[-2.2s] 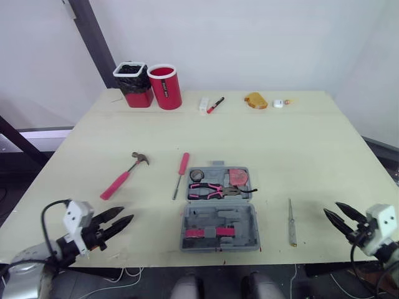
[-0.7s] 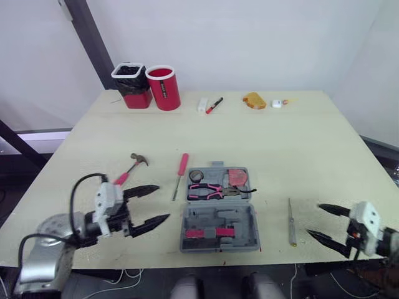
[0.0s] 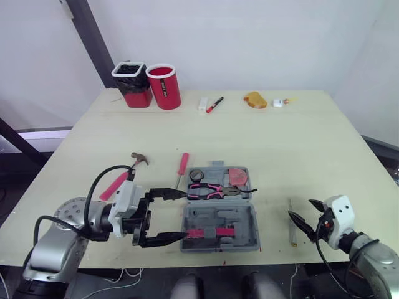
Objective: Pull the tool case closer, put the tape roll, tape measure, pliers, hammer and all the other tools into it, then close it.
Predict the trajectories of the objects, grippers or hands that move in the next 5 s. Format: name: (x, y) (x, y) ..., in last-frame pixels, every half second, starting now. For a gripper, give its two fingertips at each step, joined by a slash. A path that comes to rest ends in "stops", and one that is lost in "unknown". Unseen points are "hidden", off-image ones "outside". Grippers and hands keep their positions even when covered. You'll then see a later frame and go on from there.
clear voltage tester screwdriver: (292, 226) (289, 222) (287, 219) (282, 217) (282, 219) (282, 219) (282, 219) (282, 219) (286, 214) (289, 210) (285, 211)
left gripper: (188, 195)/(188, 234) (187, 191)/(186, 230) (186, 188)/(183, 227) (186, 187)/(183, 226) (185, 188)/(184, 224) (183, 188)/(184, 224) (177, 191)/(180, 227) (179, 194)/(181, 232) (183, 193)/(185, 231) (188, 192)/(188, 230) (191, 189)/(190, 229)
right gripper: (288, 211)/(309, 200) (286, 214)/(299, 208) (284, 217)/(289, 216) (274, 215)/(281, 212) (277, 199)/(294, 184) (284, 221)/(279, 192) (293, 223)/(272, 200) (293, 227)/(270, 212) (288, 220)/(277, 210) (283, 212)/(284, 207) (276, 211)/(283, 207)

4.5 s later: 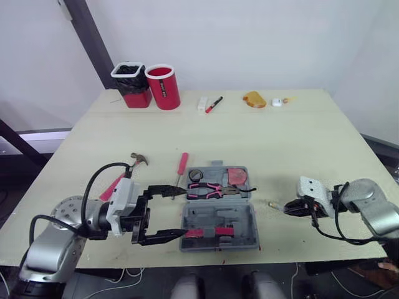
clear voltage tester screwdriver: (289, 210) (285, 211) (282, 212) (282, 212) (283, 204) (262, 198) (231, 206) (222, 211) (218, 210) (218, 207) (219, 207)
left gripper: (188, 192)/(188, 230) (191, 189)/(190, 229) (193, 187)/(191, 227) (193, 186)/(191, 226) (191, 186)/(190, 223) (184, 186)/(183, 221) (173, 190)/(173, 222) (166, 191)/(166, 222) (166, 190)/(166, 221) (166, 192)/(166, 223) (166, 194)/(166, 225)
right gripper: (283, 212)/(284, 207) (276, 211)/(283, 207) (273, 211)/(284, 206) (275, 214)/(289, 206) (278, 205)/(283, 202) (259, 200)/(261, 195) (229, 209)/(231, 203) (221, 213)/(222, 208) (217, 214)/(217, 208) (215, 215)/(216, 205) (216, 210)/(217, 207)

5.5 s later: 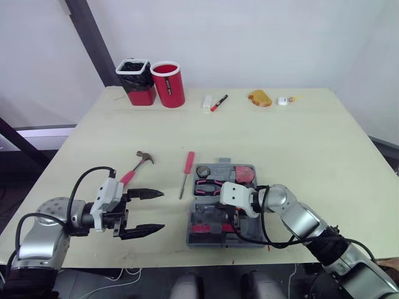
left gripper: (165, 194)/(165, 225) (164, 195)/(164, 225) (163, 195)/(164, 226) (161, 194)/(166, 223) (147, 198)/(160, 219) (126, 206)/(145, 221) (110, 214)/(132, 226) (118, 195)/(140, 207) (118, 170)/(140, 177) (130, 160)/(150, 164) (133, 165)/(144, 166)
right gripper: (214, 207)/(216, 204) (215, 207)/(217, 204) (216, 207)/(217, 205) (222, 192)/(224, 190) (264, 190)/(267, 188) (312, 208)/(321, 204) (325, 230)/(347, 220) (295, 223)/(309, 202) (265, 206)/(276, 180) (250, 194)/(261, 166) (249, 196)/(259, 165)

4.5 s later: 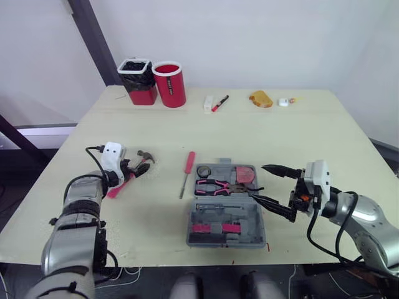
pink-handled hammer: (131, 174) (133, 173) (133, 179) (133, 202) (139, 221) (138, 223) (137, 223) (136, 221) (140, 213) (159, 203) (195, 203)
left gripper: (130, 160)/(150, 164) (133, 165)/(144, 166) (134, 172)/(140, 173) (135, 192)/(141, 193) (135, 209)/(145, 209) (137, 200)/(157, 204) (140, 198)/(155, 200) (143, 197)/(149, 198) (154, 192)/(158, 194) (182, 187)/(185, 192) (218, 196)/(221, 202)
right gripper: (250, 194)/(261, 166) (249, 196)/(259, 165) (247, 199)/(256, 168) (248, 210)/(253, 176) (249, 217)/(250, 182) (249, 216)/(251, 181) (249, 216)/(252, 181) (249, 216)/(252, 181) (252, 215)/(255, 181) (262, 217)/(266, 185) (276, 223)/(280, 190)

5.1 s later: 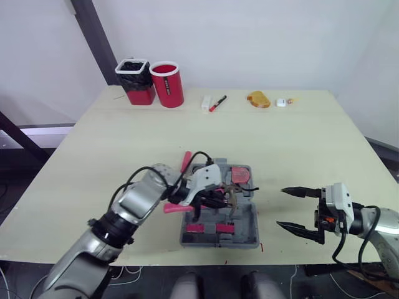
pink-handled hammer: (202, 204) (218, 216) (222, 214) (221, 217) stops
left gripper: (224, 199)/(228, 205) (240, 214)/(242, 220) (244, 214)/(246, 219) (244, 215)/(245, 219) (239, 201)/(240, 204) (228, 193)/(229, 197) (215, 188)/(217, 192) (203, 183)/(204, 187) (185, 182)/(192, 188) (166, 183)/(180, 191) (147, 184)/(167, 194)
right gripper: (276, 222)/(281, 190) (273, 219)/(279, 188) (273, 222)/(279, 191) (273, 222)/(279, 190) (272, 221)/(279, 189) (275, 215)/(284, 186) (279, 208)/(289, 182) (282, 201)/(295, 179) (285, 202)/(298, 181) (287, 206)/(300, 184) (289, 210)/(302, 188)

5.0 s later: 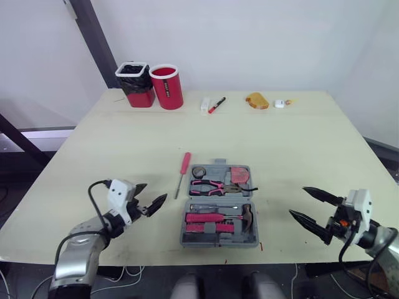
pink-handled screwdriver: (183, 172) (184, 172) (185, 172) (184, 171) (177, 172) (167, 187) (157, 202) (149, 214) stops
left gripper: (147, 184)/(167, 194) (162, 179)/(182, 184) (175, 174)/(191, 174) (178, 167)/(191, 168) (177, 167)/(184, 169) (165, 182)/(176, 182) (153, 196)/(168, 196) (144, 205)/(160, 207) (149, 195)/(150, 212) (154, 187)/(140, 213) (164, 201)/(136, 214)
right gripper: (289, 210)/(302, 188) (278, 206)/(290, 181) (271, 204)/(282, 178) (269, 201)/(280, 174) (267, 197)/(278, 170) (263, 202)/(271, 173) (258, 207)/(264, 176) (254, 211)/(258, 178) (253, 209)/(258, 177) (252, 207)/(259, 175) (253, 206)/(261, 174)

